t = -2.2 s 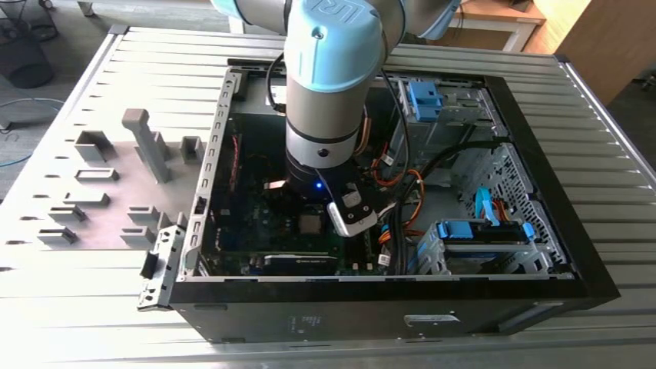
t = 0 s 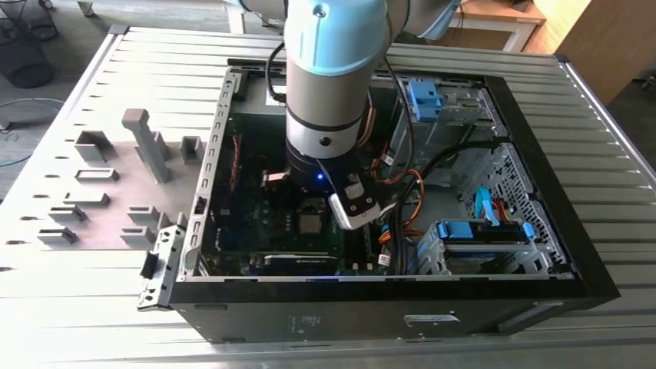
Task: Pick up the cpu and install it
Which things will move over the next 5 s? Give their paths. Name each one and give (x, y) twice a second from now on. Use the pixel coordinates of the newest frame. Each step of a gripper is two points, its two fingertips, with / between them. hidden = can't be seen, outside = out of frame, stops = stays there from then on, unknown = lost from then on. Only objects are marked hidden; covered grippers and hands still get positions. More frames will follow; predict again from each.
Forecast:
gripper: (332, 222)/(302, 222) (332, 219)/(302, 219) (332, 218)/(302, 218) (331, 218)/(303, 218) (323, 219)/(310, 219) (318, 219)/(316, 219) (317, 219)/(317, 219) (318, 221)/(317, 221) stops

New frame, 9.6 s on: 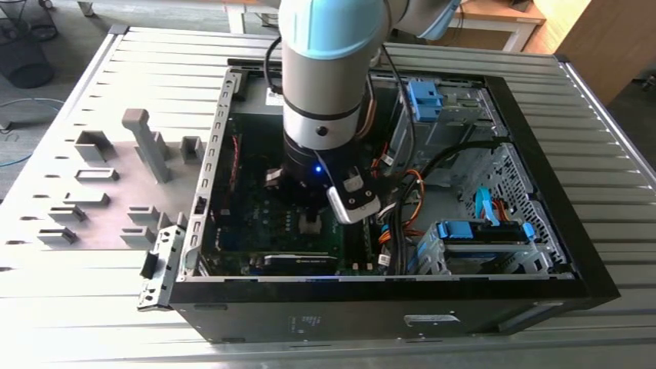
gripper: (317, 220)/(317, 220) (317, 216)/(317, 216) (317, 215)/(317, 215) (317, 214)/(317, 214) (317, 213)/(317, 213) (317, 213)/(317, 213) (318, 213)/(318, 213) (324, 213)/(324, 213) (331, 213)/(330, 213) stops

